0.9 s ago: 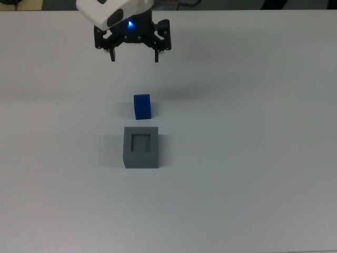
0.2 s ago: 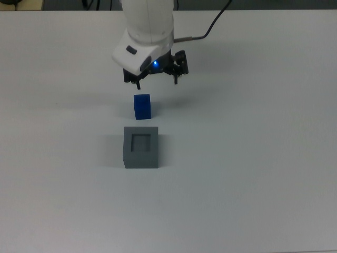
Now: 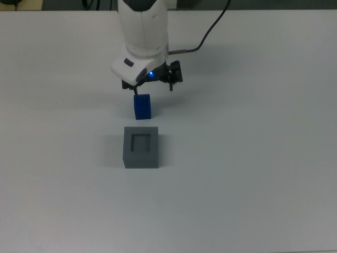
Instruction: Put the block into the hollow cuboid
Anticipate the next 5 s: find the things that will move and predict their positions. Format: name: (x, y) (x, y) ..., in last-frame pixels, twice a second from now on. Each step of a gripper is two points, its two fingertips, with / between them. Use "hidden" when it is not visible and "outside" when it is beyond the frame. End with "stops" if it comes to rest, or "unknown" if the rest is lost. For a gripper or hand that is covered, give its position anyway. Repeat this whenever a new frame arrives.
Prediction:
blue block: (142, 106) (142, 106) (144, 106) (142, 96) (141, 115) (140, 132) (140, 136) (139, 137) (138, 136) (139, 134) (141, 132)
gray hollow cuboid: (141, 148) (141, 148) (141, 148) (141, 148) (141, 148) (141, 148) (141, 148) (141, 148) (141, 148) (141, 147) (141, 141)
gripper: (139, 93)/(171, 89) (129, 100)/(160, 97) (135, 103)/(158, 101) (135, 88)/(152, 86) (131, 103)/(150, 102) (132, 125)/(151, 126) (132, 128)/(150, 128) (130, 129)/(149, 127) (129, 128)/(148, 127) (130, 126)/(148, 126) (134, 122)/(152, 122)

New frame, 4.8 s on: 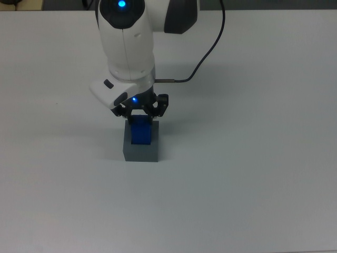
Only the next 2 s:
gripper: (133, 122)/(151, 122) (130, 120)/(156, 122) (130, 78)/(167, 80) (132, 42)/(171, 43) (123, 41)/(162, 44)

